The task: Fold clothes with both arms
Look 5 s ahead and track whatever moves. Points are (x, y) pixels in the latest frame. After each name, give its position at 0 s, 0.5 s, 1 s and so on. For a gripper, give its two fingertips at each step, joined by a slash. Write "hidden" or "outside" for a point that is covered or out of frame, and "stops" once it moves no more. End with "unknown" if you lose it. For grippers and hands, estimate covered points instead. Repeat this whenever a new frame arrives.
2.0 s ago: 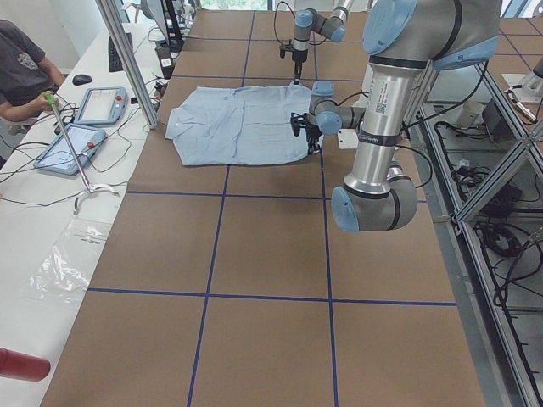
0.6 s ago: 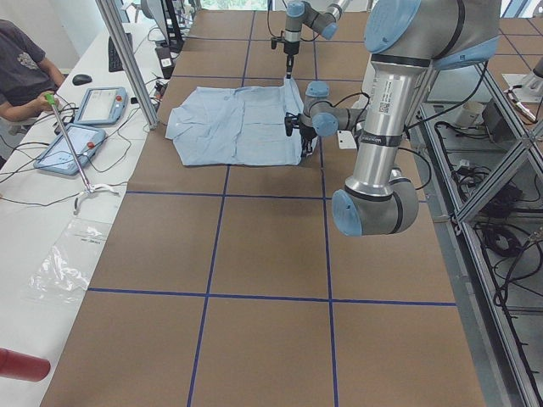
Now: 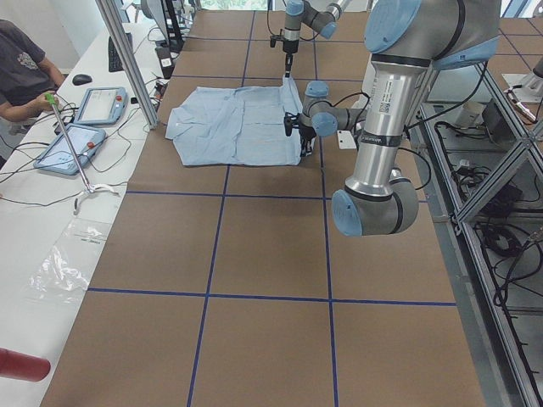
light blue shirt: (238, 125) (229, 125) (221, 125) (217, 125) (213, 125) stops
robot's left gripper: (302, 156)/(302, 156) (281, 145)/(281, 144) (249, 135)/(249, 135) (224, 139)/(224, 139) (207, 141)/(207, 140) (196, 146)/(196, 146) (193, 150)/(193, 150) (191, 151)/(191, 151) (191, 152)/(191, 152) (193, 163)/(194, 151) (195, 159)/(195, 142)
robot's right gripper: (287, 78)/(287, 78) (276, 72)/(276, 72) (254, 70)/(254, 70) (227, 68)/(227, 68) (213, 71)/(213, 71) (207, 69)/(207, 69) (207, 69)/(207, 69) (207, 70)/(207, 70) (205, 71)/(206, 70) (207, 74)/(213, 68) (231, 85)/(236, 78)

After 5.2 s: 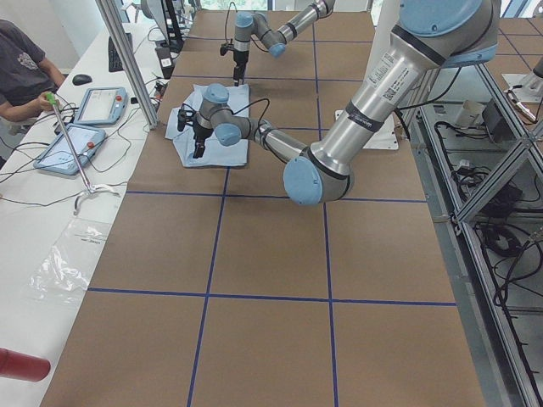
light blue shirt: (211, 126) (211, 126) (211, 126) (225, 117) (246, 104) (265, 92) (276, 93) (283, 94) stops
robot's left gripper: (195, 158)/(196, 141) (195, 157)/(196, 140) (195, 157)/(196, 139) (195, 155)/(196, 138) (198, 150)/(198, 133) (202, 147)/(202, 130) (209, 145)/(209, 127) (217, 141)/(217, 124) (255, 134)/(253, 117) (269, 133)/(265, 118) (270, 135)/(266, 121)
robot's right gripper: (237, 87)/(241, 80) (243, 92)/(247, 85) (245, 93)/(247, 88) (250, 88)/(250, 88) (271, 71)/(271, 71) (307, 53)/(307, 53) (334, 58)/(333, 57) (334, 65)/(330, 64) (307, 56)/(303, 55) (299, 50)/(296, 50) (299, 50)/(296, 49)

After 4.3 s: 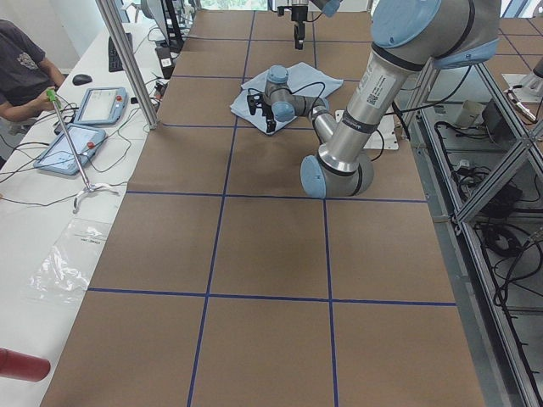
light blue shirt: (283, 94) (283, 94) (283, 94) (283, 94) (276, 99) (263, 109) (249, 118) (245, 120) (242, 122) stops
robot's left gripper: (268, 132)/(264, 117) (269, 134)/(266, 120) (271, 135)/(268, 122) (272, 133)/(270, 126) (269, 129)/(269, 129) (238, 136)/(237, 136) (195, 135)/(195, 135) (182, 130)/(182, 130) (182, 133)/(182, 128) (182, 135)/(184, 119) (207, 140)/(208, 123)
robot's right gripper: (301, 51)/(298, 50) (299, 50)/(296, 49) (298, 50)/(296, 49) (298, 50)/(296, 49) (297, 50)/(295, 49) (294, 50)/(292, 49) (289, 51)/(287, 50) (286, 50)/(285, 48) (285, 50)/(284, 49) (283, 54)/(282, 53) (280, 57)/(280, 54)

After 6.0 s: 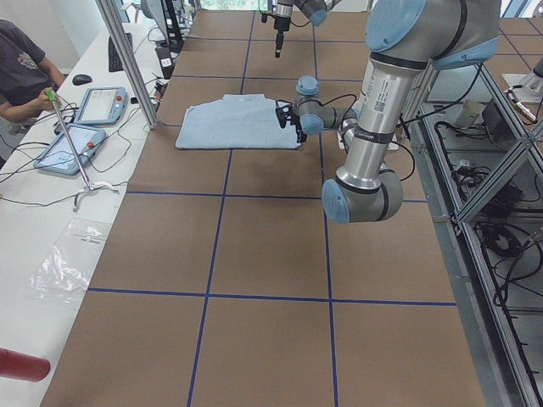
robot's left gripper: (298, 142)/(292, 126) (303, 147)/(297, 132) (301, 148)/(295, 135) (299, 148)/(295, 139) (296, 143)/(296, 143) (295, 142)/(295, 141) (295, 136)/(295, 136) (294, 133)/(294, 133) stops
robot's right gripper: (277, 59)/(278, 55) (278, 60)/(278, 56) (278, 60)/(278, 56) (278, 61)/(278, 57) (277, 61)/(278, 57) (279, 65)/(280, 60) (288, 82)/(291, 77) (297, 99)/(304, 91) (296, 107)/(306, 99) (293, 112)/(304, 104) (292, 116)/(302, 108)

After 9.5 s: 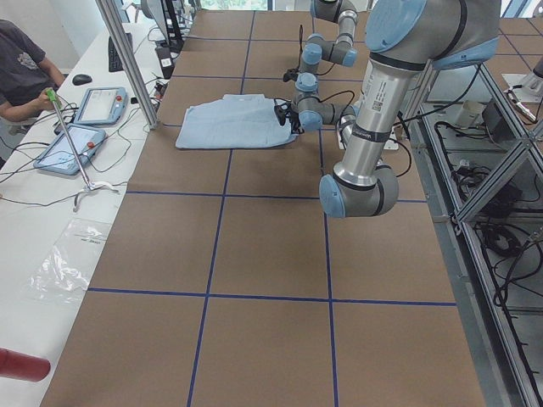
light blue shirt: (238, 123) (238, 123) (240, 121) (249, 120) (265, 120) (261, 122) (257, 124) (253, 126) (250, 127) stops
robot's left gripper: (292, 133)/(292, 133) (292, 132)/(292, 132) (294, 128)/(294, 128) (303, 115)/(303, 114) (322, 106)/(322, 106) (314, 107)/(314, 107) (283, 112)/(283, 112) (266, 117)/(266, 117) (252, 117)/(252, 117) (243, 120)/(243, 120) (239, 123)/(239, 123)
robot's right gripper: (297, 114)/(299, 112) (297, 112)/(297, 111) (298, 106)/(298, 106) (305, 101)/(305, 101) (317, 93)/(317, 93) (310, 91)/(310, 91) (287, 91)/(287, 91) (265, 90)/(265, 90) (250, 90)/(250, 90) (240, 95)/(240, 95) (236, 98)/(236, 98)

